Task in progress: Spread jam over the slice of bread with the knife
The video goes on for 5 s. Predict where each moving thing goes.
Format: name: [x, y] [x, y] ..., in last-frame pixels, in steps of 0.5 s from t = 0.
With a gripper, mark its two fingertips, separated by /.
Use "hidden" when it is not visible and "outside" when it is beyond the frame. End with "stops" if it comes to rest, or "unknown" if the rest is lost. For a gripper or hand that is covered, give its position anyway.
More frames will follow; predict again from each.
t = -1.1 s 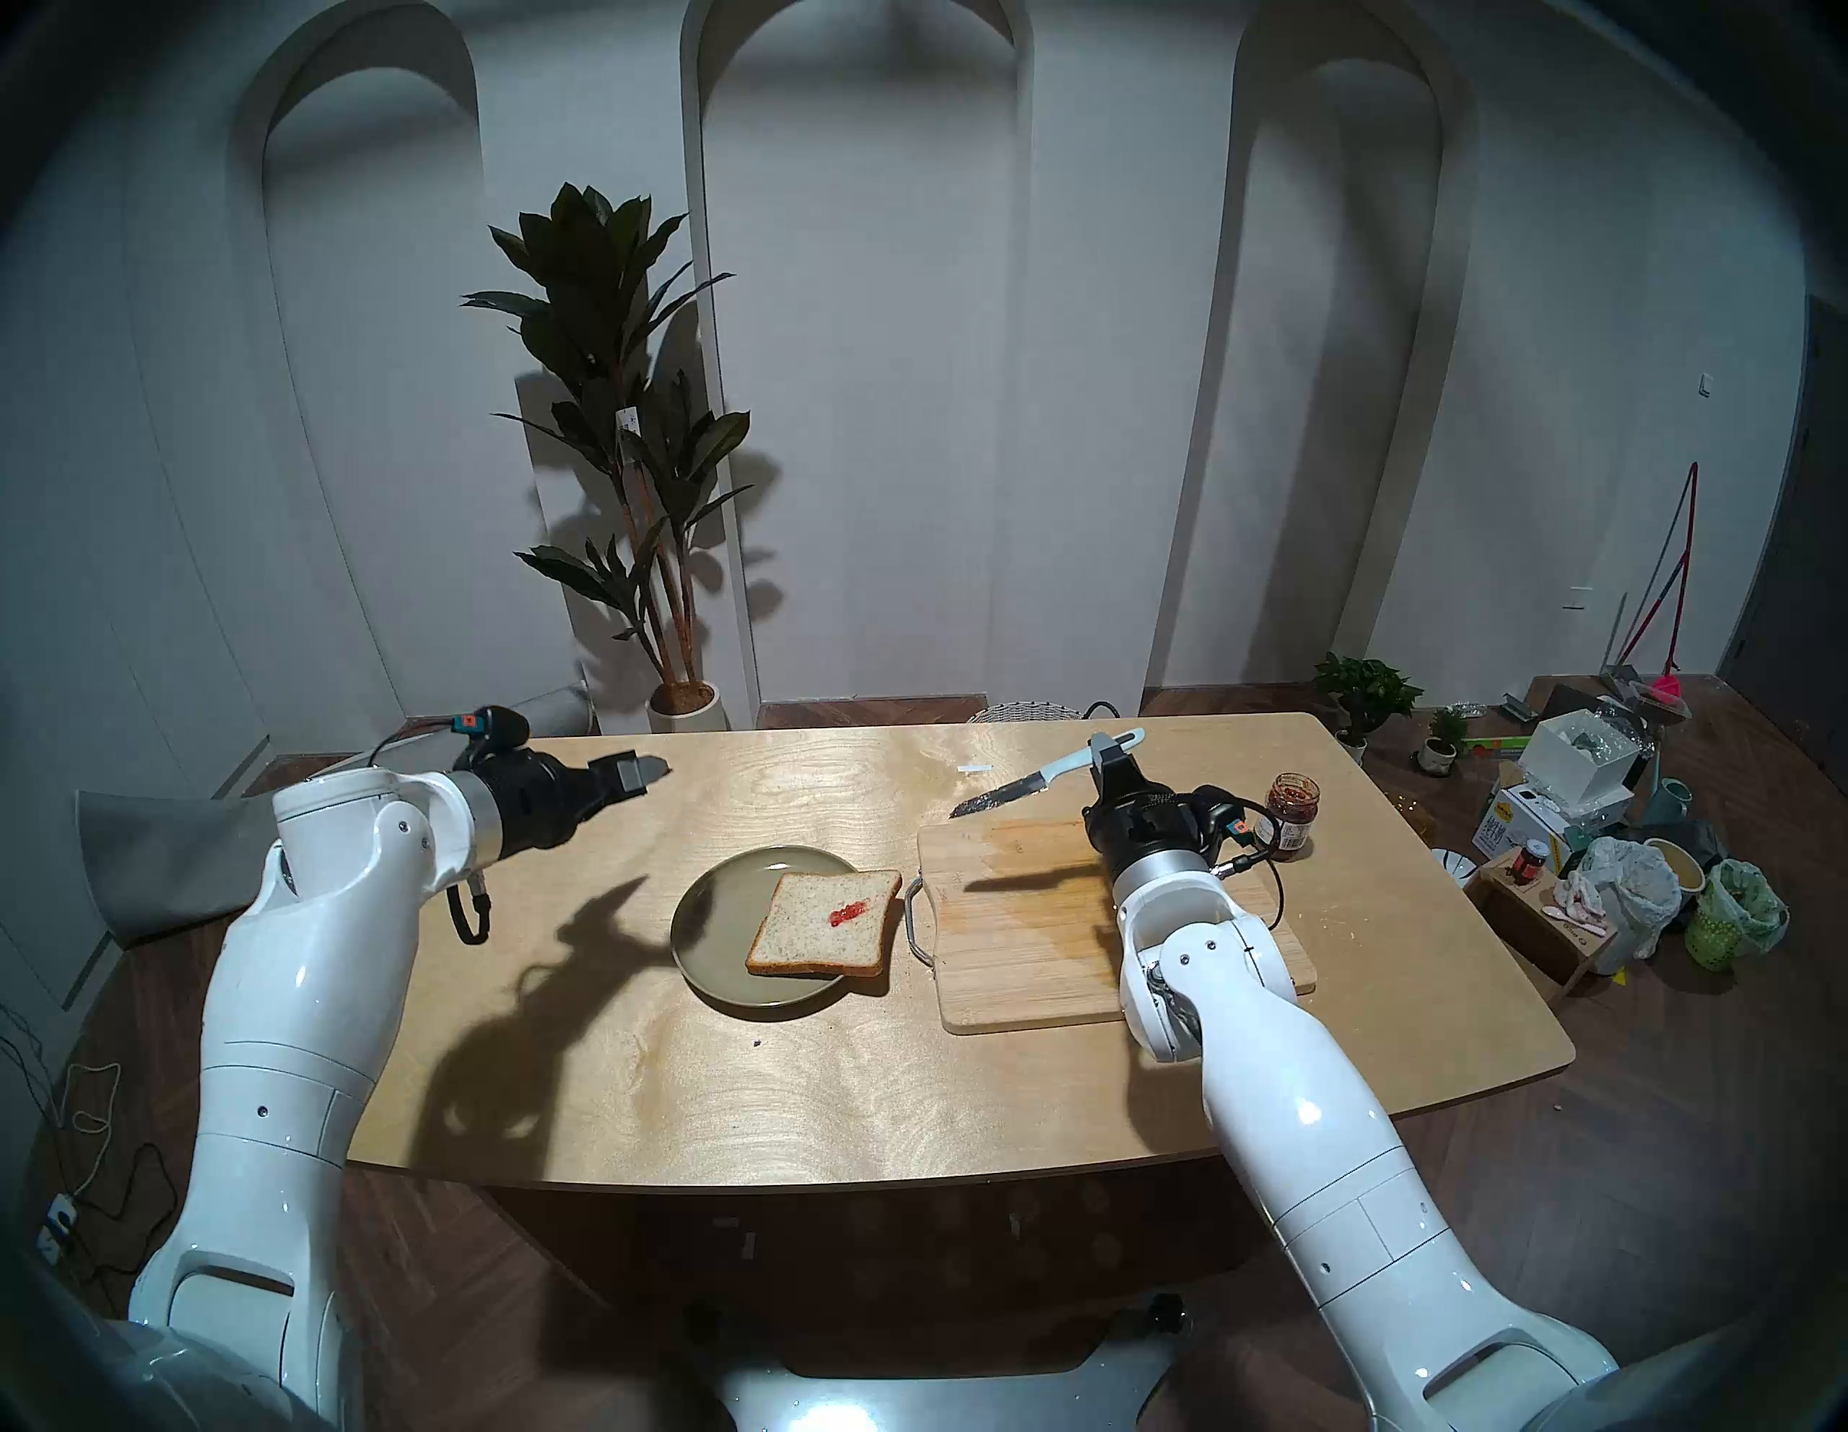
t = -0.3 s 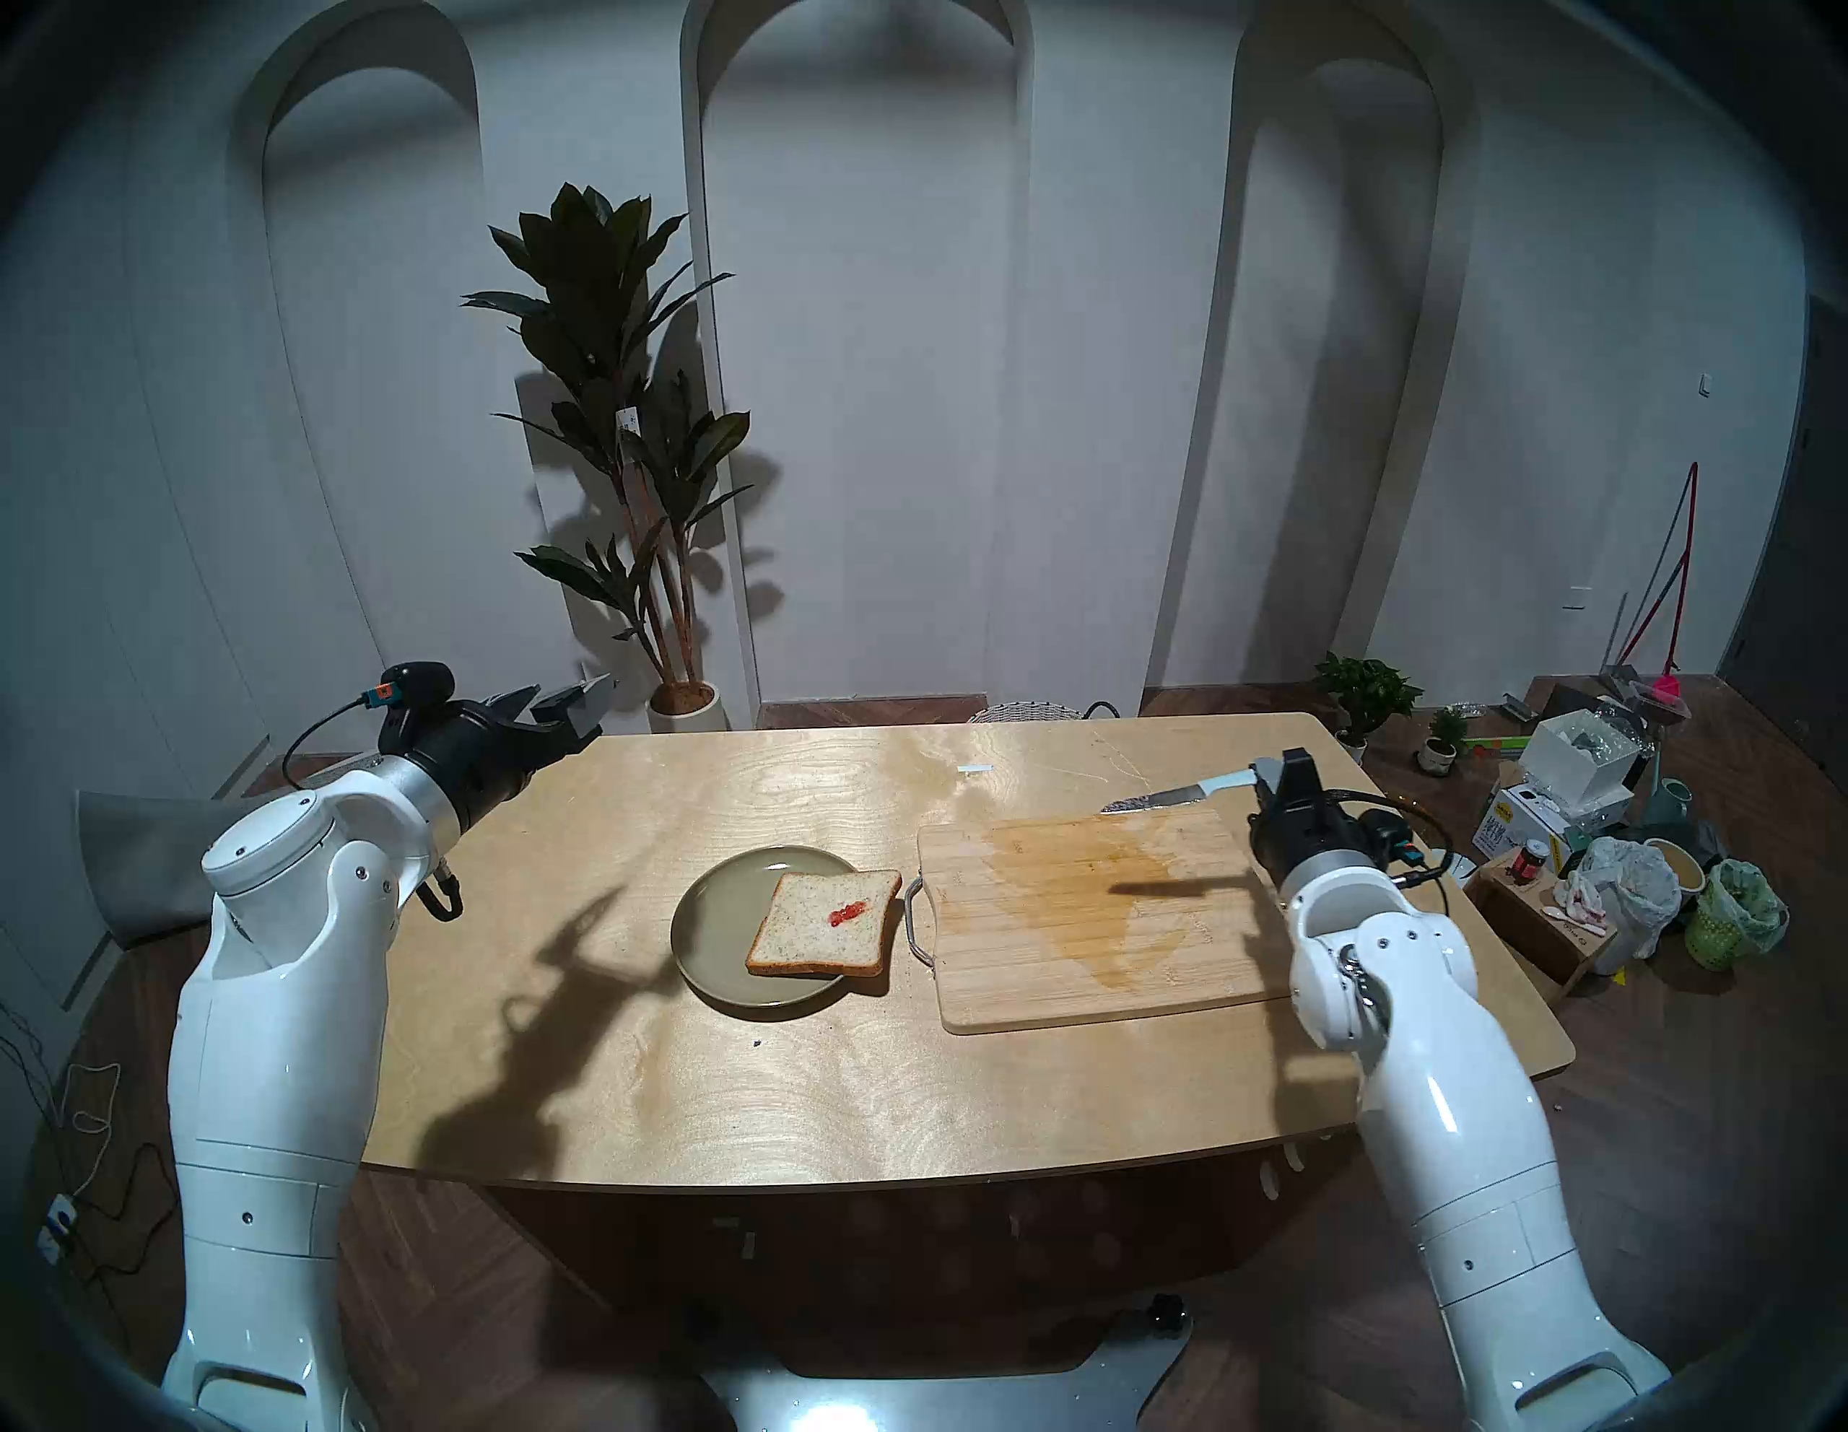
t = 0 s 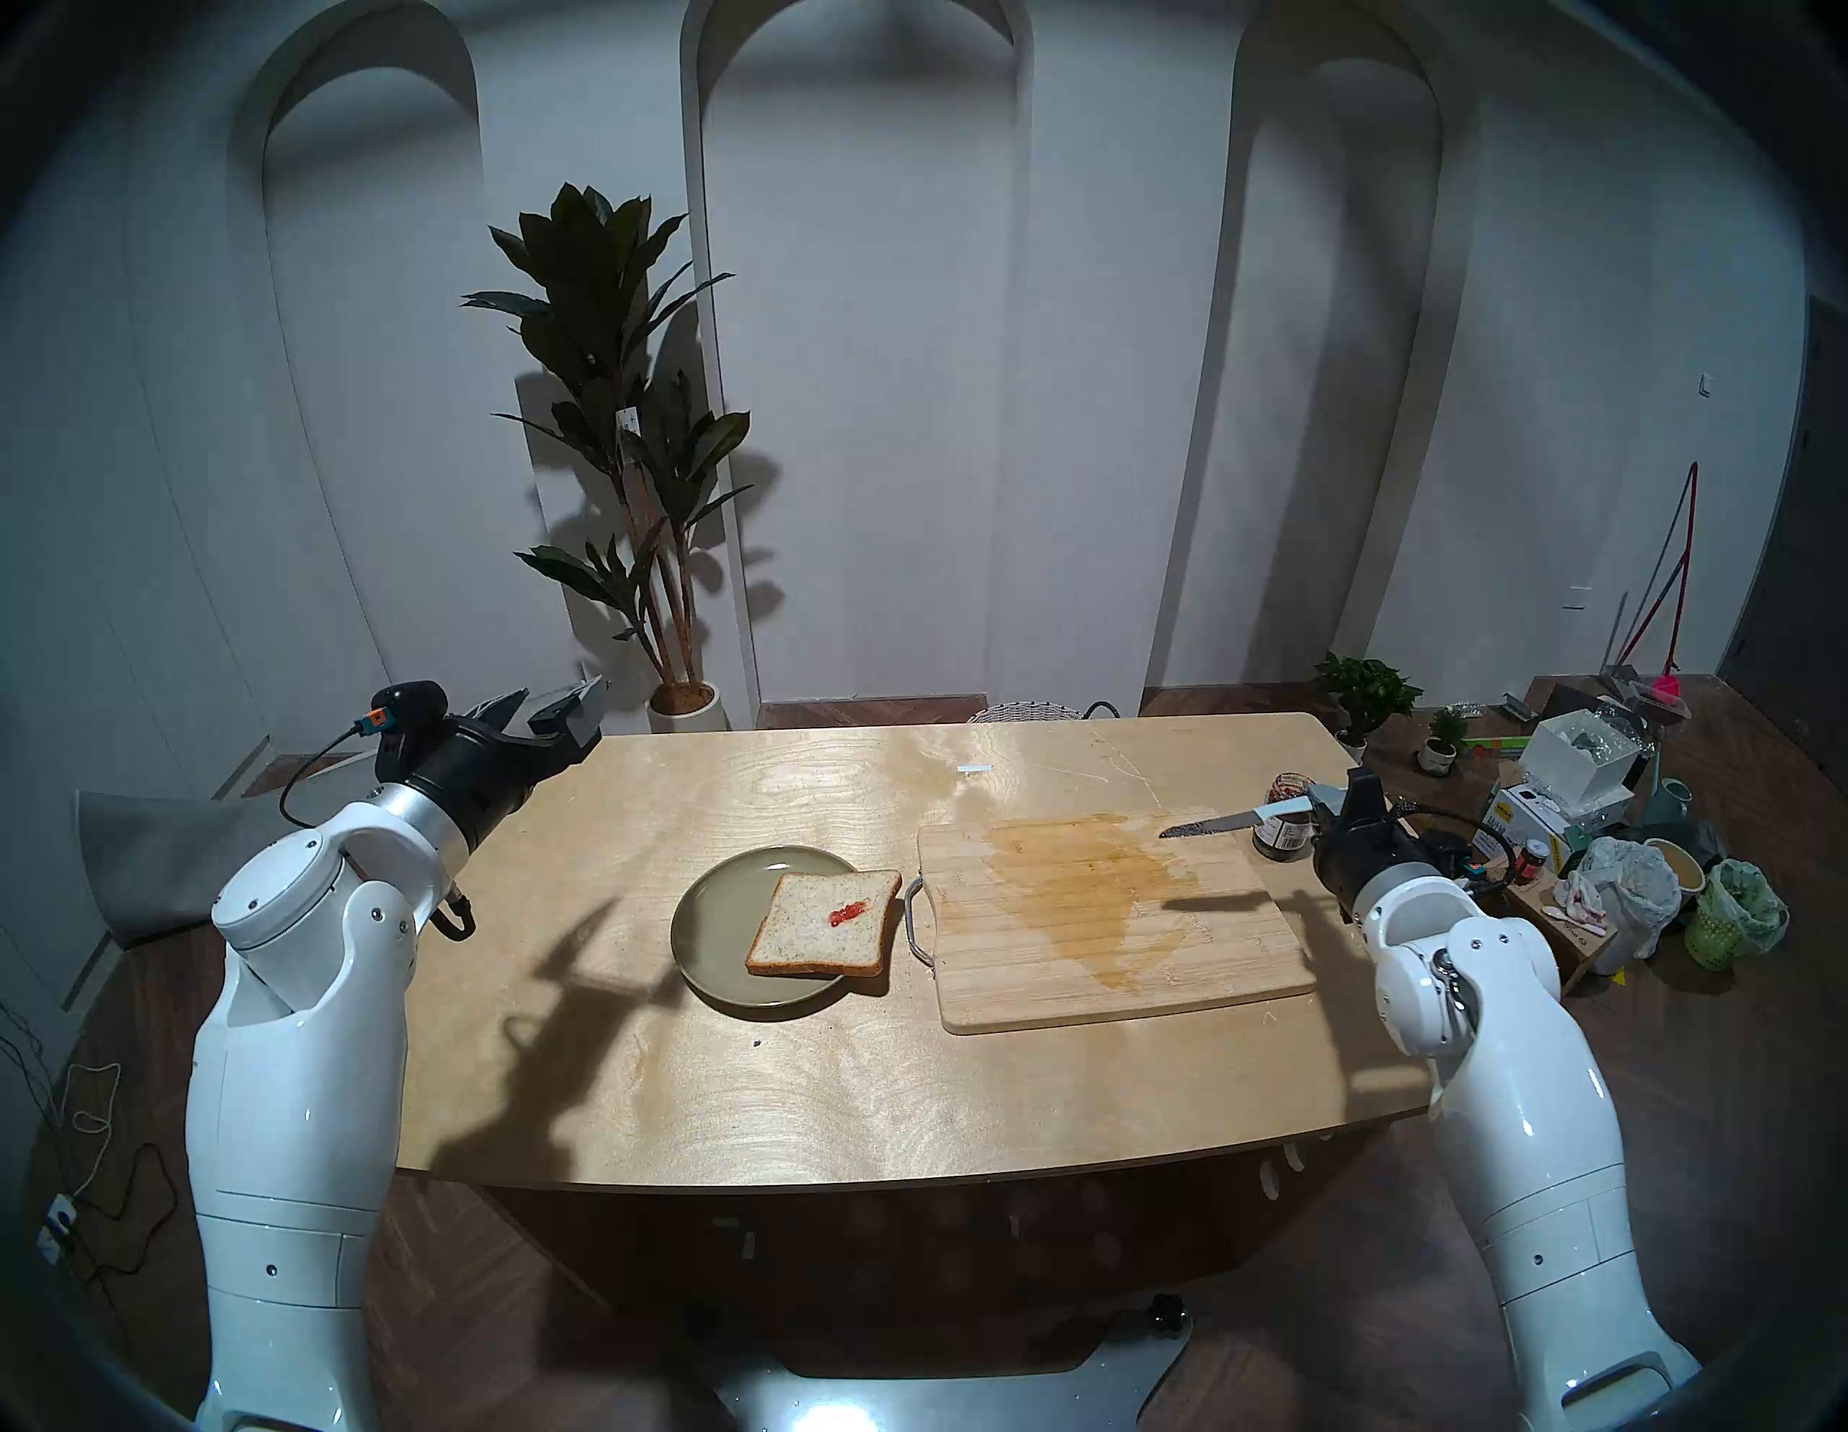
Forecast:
knife with light blue handle: [1262, 814] [1288, 875] [1311, 881] [1305, 874] [1297, 874] [1287, 877] [1278, 880] [1272, 885] [1254, 889] stops
robot's left gripper: [519, 693]/[591, 682] [504, 710]/[585, 693] [494, 721]/[581, 695] [485, 731]/[570, 699] [482, 727]/[566, 693] [495, 720]/[578, 687] [497, 725]/[581, 692] [505, 729]/[588, 696] [498, 735]/[580, 701] [506, 741]/[586, 709] [513, 742]/[593, 711]
robot's right gripper: [1295, 784]/[1295, 782] [1310, 844]/[1310, 842] [1326, 850]/[1327, 847] [1330, 841]/[1330, 838] [1325, 829]/[1325, 827] [1330, 846]/[1330, 844] [1308, 843]/[1308, 841] [1309, 841]/[1309, 840] [1283, 850]/[1282, 848] [1297, 858]/[1296, 856] [1305, 875]/[1292, 846]

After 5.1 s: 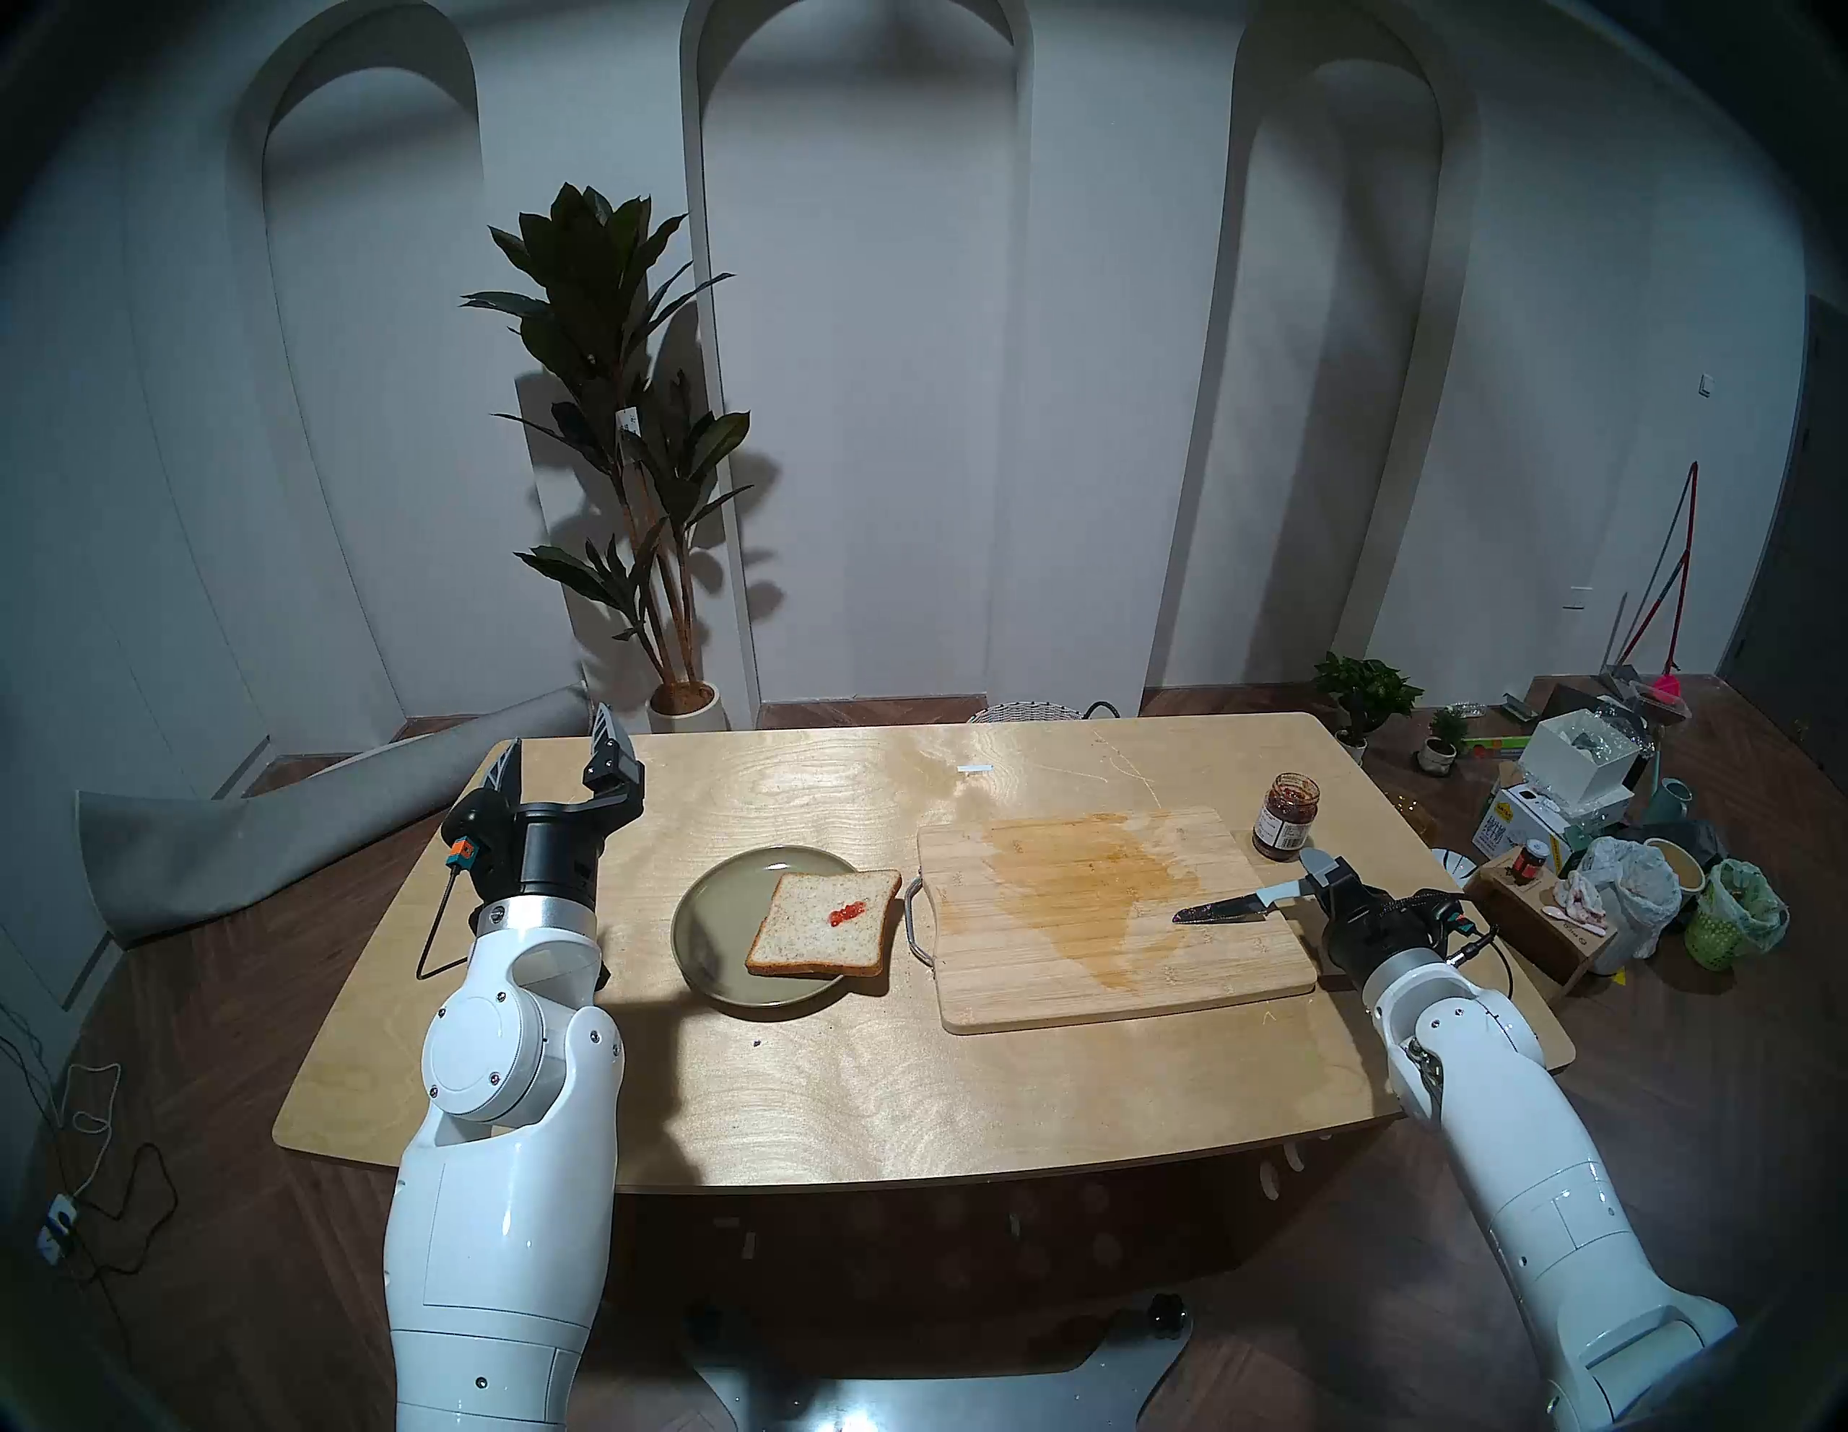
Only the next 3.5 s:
robot's left gripper: [512, 743]/[592, 711] [510, 745]/[589, 712] [512, 743]/[589, 709] [510, 721]/[593, 694] [527, 714]/[622, 711] [529, 729]/[623, 732] [539, 732]/[632, 738] [545, 744]/[636, 749]
robot's right gripper: [1304, 874]/[1289, 845] [1307, 882]/[1279, 840] [1348, 878]/[1315, 827] [1393, 857]/[1370, 792] [1380, 776]/[1336, 725] [1340, 758]/[1277, 735] [1321, 736]/[1255, 725] [1307, 732]/[1244, 716]

